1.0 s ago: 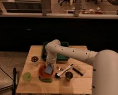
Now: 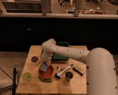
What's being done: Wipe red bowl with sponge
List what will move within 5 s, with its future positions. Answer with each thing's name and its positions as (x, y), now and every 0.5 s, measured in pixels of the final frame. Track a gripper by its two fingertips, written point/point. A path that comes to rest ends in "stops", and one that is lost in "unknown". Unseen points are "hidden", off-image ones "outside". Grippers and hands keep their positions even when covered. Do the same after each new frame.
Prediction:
blue sponge: (44, 67) (43, 70) (47, 72) (49, 68) (47, 67) (45, 68) (44, 71) (48, 73) (49, 71) (46, 70) (43, 70)
red bowl: (46, 71) (46, 71) (46, 71) (46, 71) (46, 71) (46, 71) (46, 71) (46, 74) stops
robot's right gripper: (45, 65)/(44, 65) (44, 69)/(43, 69) (48, 70)/(47, 70) (50, 67)/(49, 67) (48, 64)/(48, 64) (45, 65)/(44, 65) (44, 69)/(44, 69) (48, 71)/(47, 71) (50, 69)/(49, 69) (47, 67)/(46, 67) (43, 69)/(42, 69)

